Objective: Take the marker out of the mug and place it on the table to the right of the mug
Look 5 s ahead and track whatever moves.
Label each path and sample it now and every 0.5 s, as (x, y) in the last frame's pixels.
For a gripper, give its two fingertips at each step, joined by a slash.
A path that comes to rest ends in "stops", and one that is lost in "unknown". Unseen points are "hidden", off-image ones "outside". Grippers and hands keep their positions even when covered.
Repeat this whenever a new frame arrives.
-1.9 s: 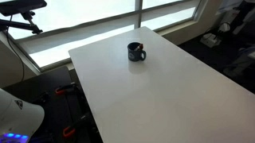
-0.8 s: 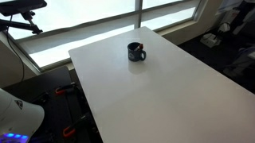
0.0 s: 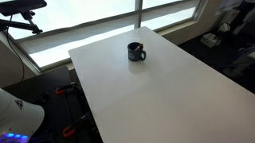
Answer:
gripper: outside outside outside (139, 7)/outside (135, 23)/(126, 12) (136, 25)/(127, 14) (137, 29)/(129, 19) (136, 40)/(129, 30) (141, 42)/(134, 32) (141, 42)/(134, 33) (142, 45)/(135, 36)

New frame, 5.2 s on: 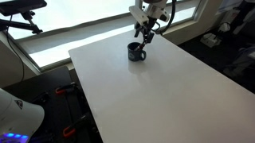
gripper: (143, 46)/(136, 38) (145, 48)/(139, 39) (144, 49)/(141, 43) (145, 46)/(145, 45) (149, 42)/(146, 37) (151, 39)/(145, 31) (151, 35)/(146, 26) (151, 38)/(146, 29) (147, 40)/(141, 31) (145, 40)/(139, 32) (147, 46)/(141, 37)

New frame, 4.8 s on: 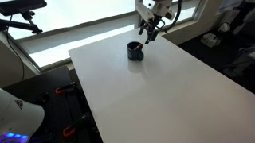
marker with red cap: (135, 49) (135, 49) (135, 49) (136, 49) (137, 49) (139, 47) (151, 37) (158, 35) (157, 43) (154, 51) (152, 56)
gripper: (146, 44)/(140, 35) (146, 48)/(140, 40) (145, 49)/(139, 42) (143, 48)/(141, 45) (143, 47)/(142, 45) (146, 44)/(144, 42) (159, 33)/(158, 31) (168, 32)/(167, 30) (166, 41)/(165, 39) (164, 49)/(163, 46) (159, 55)/(158, 53)

